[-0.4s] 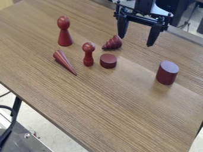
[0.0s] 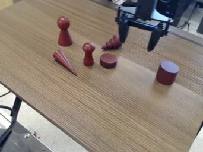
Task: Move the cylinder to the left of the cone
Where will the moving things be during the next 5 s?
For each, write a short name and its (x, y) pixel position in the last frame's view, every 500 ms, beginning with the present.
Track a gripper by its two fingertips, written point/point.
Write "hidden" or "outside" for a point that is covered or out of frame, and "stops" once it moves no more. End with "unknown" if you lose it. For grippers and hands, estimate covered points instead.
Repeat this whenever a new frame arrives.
dark red wooden cylinder: (167, 73) (167, 73) (167, 73) (167, 73) (168, 73) (169, 73) (168, 72) (165, 71) (163, 69) (134, 33) (115, 28)
black robot gripper: (122, 43)/(149, 51) (135, 58)/(162, 66) (148, 72)/(174, 81) (154, 80)/(180, 90) (156, 79)/(183, 86) (157, 77)/(184, 81) (156, 75)/(182, 77) (155, 76)/(178, 77) (154, 74)/(176, 76) (124, 38)/(146, 38) (106, 32)/(128, 32)

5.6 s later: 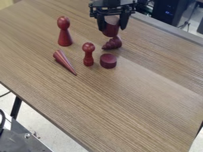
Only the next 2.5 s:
dark red wooden cylinder: (111, 26) (99, 25) (94, 33) (91, 38) (92, 38) (93, 37)
black robot gripper: (102, 31)/(122, 30) (92, 31)/(111, 28) (87, 38)/(105, 35) (84, 43)/(103, 39) (85, 43)/(105, 40) (92, 27)/(115, 24)

